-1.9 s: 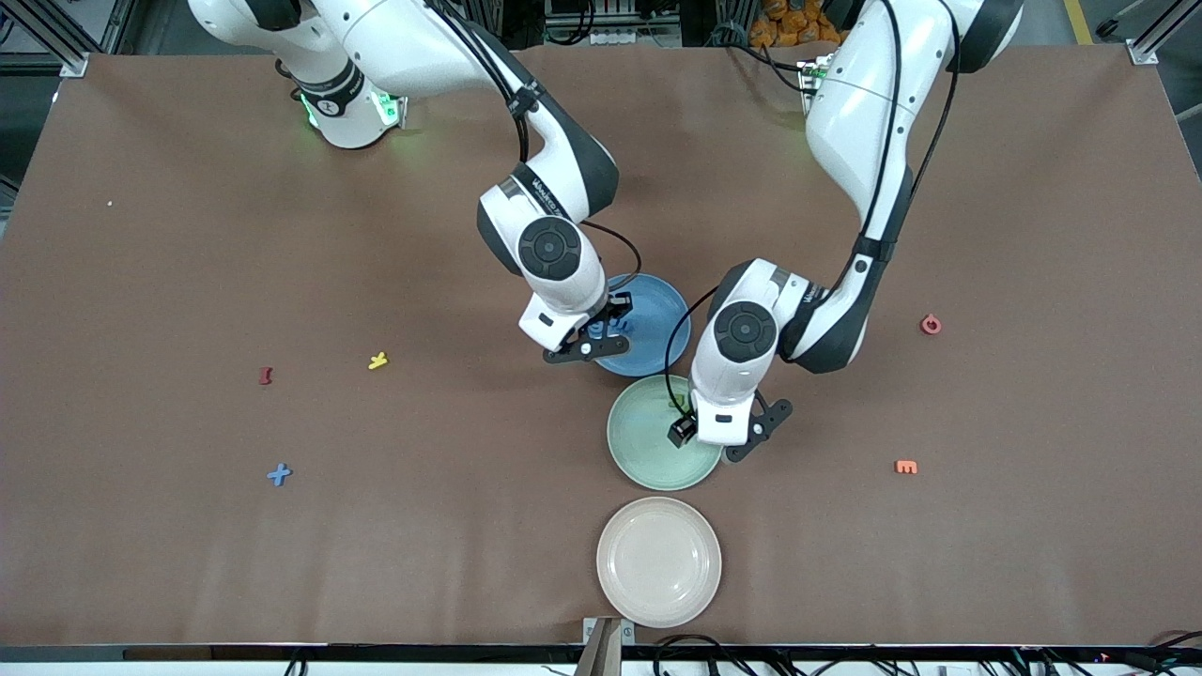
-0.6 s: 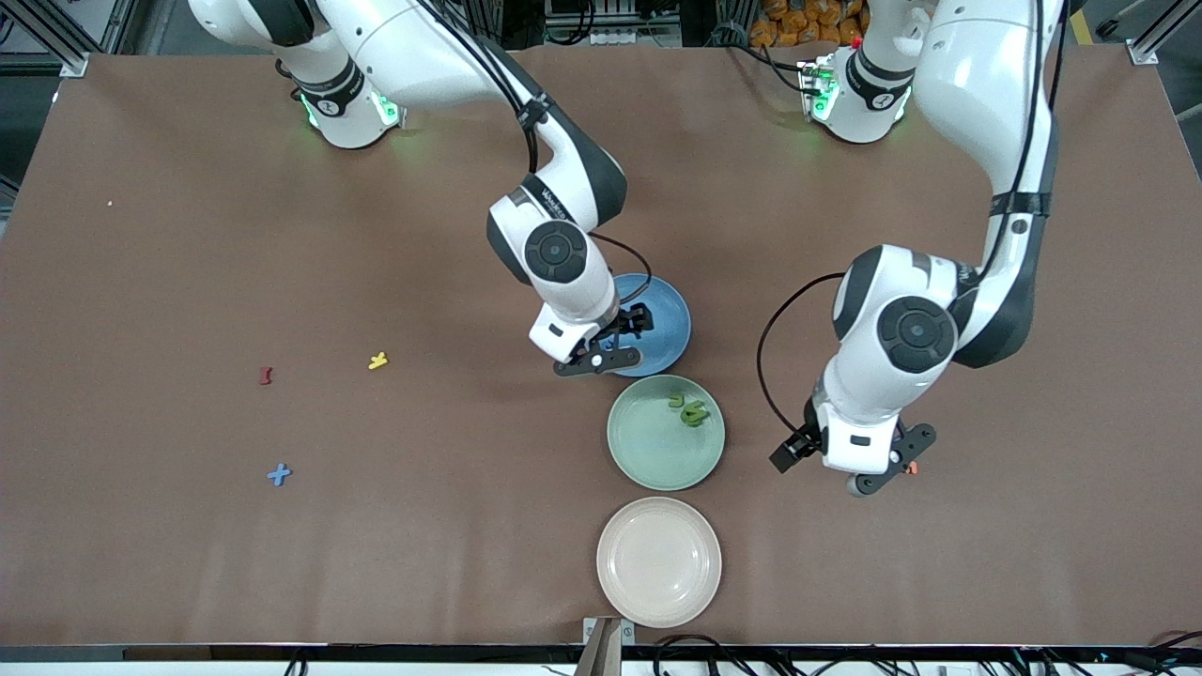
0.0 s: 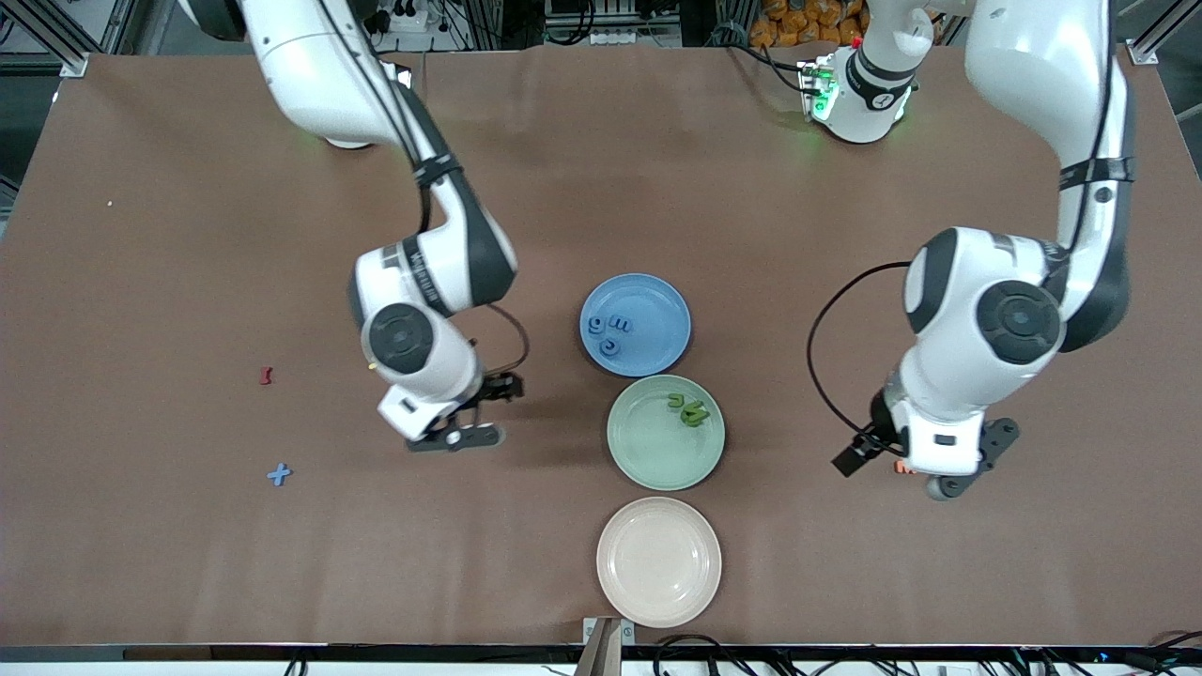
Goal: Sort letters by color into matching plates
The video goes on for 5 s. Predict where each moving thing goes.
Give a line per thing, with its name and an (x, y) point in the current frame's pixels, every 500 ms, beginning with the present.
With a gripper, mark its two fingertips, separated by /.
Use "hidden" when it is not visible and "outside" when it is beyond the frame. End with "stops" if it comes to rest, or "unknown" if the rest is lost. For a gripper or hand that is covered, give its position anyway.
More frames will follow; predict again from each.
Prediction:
robot's left gripper: (842, 465)/(884, 425) (870, 437)/(922, 402) (886, 351)/(956, 331) (876, 333)/(949, 318) (890, 303)/(968, 308) (952, 277)/(1032, 281) (957, 232)/(1038, 235) (955, 228)/(1035, 230) (974, 225)/(1055, 223) stops
robot's right gripper: (454, 400)/(509, 395) (337, 440)/(393, 443) (254, 457)/(305, 472) (255, 454)/(291, 484) (264, 450)/(294, 485) (254, 451)/(282, 487) (255, 458)/(281, 493) (267, 469)/(280, 486) stops

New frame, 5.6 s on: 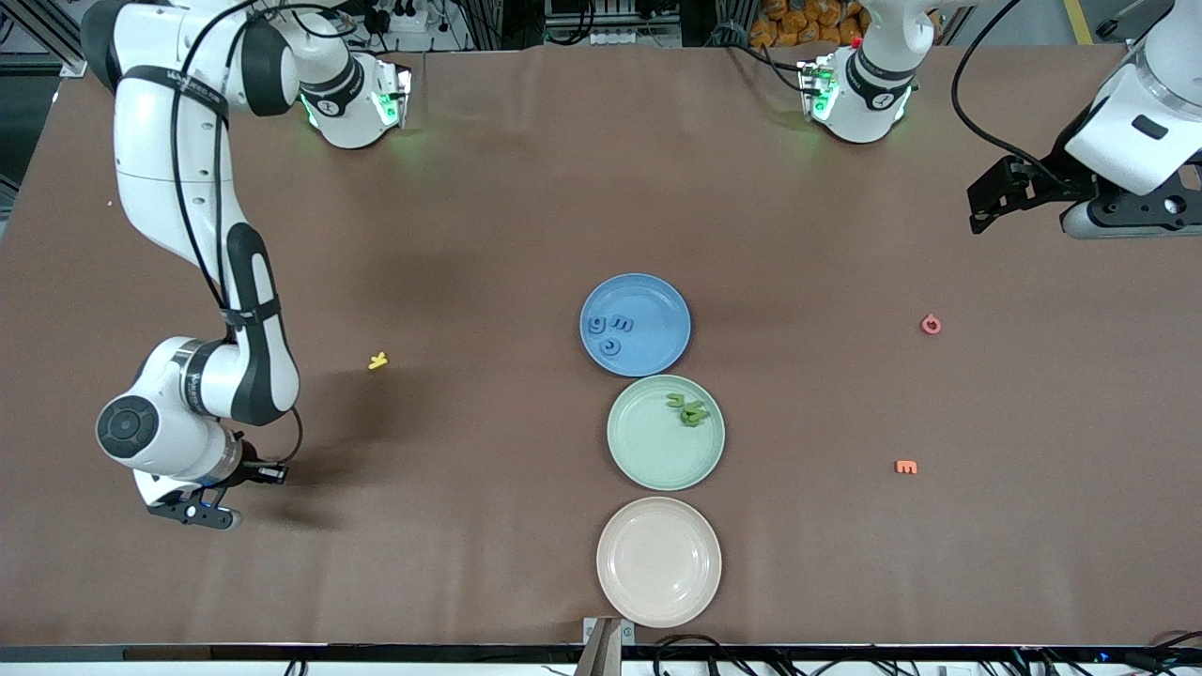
robot's right gripper: (262, 475)/(279, 479) (317, 475)/(335, 475) (455, 437)/(473, 431) (561, 375)/(577, 365) (619, 326)/(632, 315) (613, 338)/(643, 312) (525, 393)/(572, 366) (334, 458)/(394, 440) (180, 469)/(244, 465) (71, 443)/(142, 444) outside/(62, 349)

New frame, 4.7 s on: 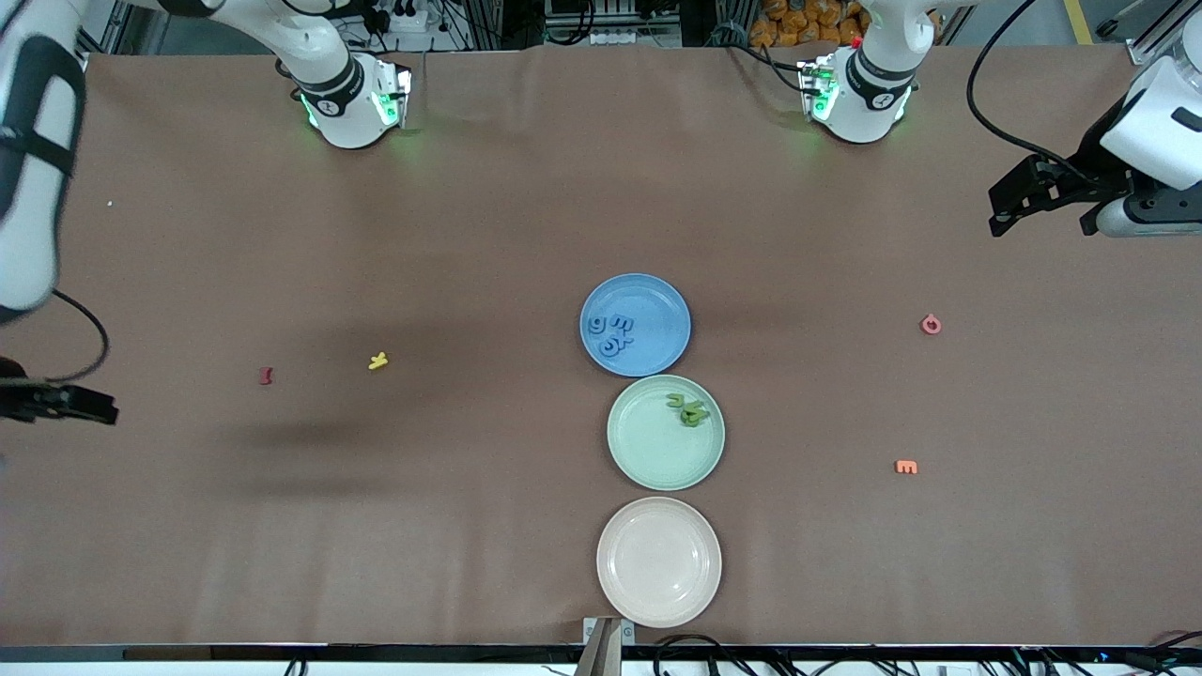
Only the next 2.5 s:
robot's left gripper: (996, 231)/(1078, 229) (998, 230)/(1082, 228) (1000, 230)/(1083, 228) (1009, 230)/(1093, 227) (1023, 232)/(1107, 227) (1023, 232)/(1107, 227)
robot's right gripper: (42, 417)/(115, 419) outside/(45, 305) outside/(54, 226) (20, 260)/(97, 269) (38, 271)/(114, 278) (39, 270)/(115, 277)

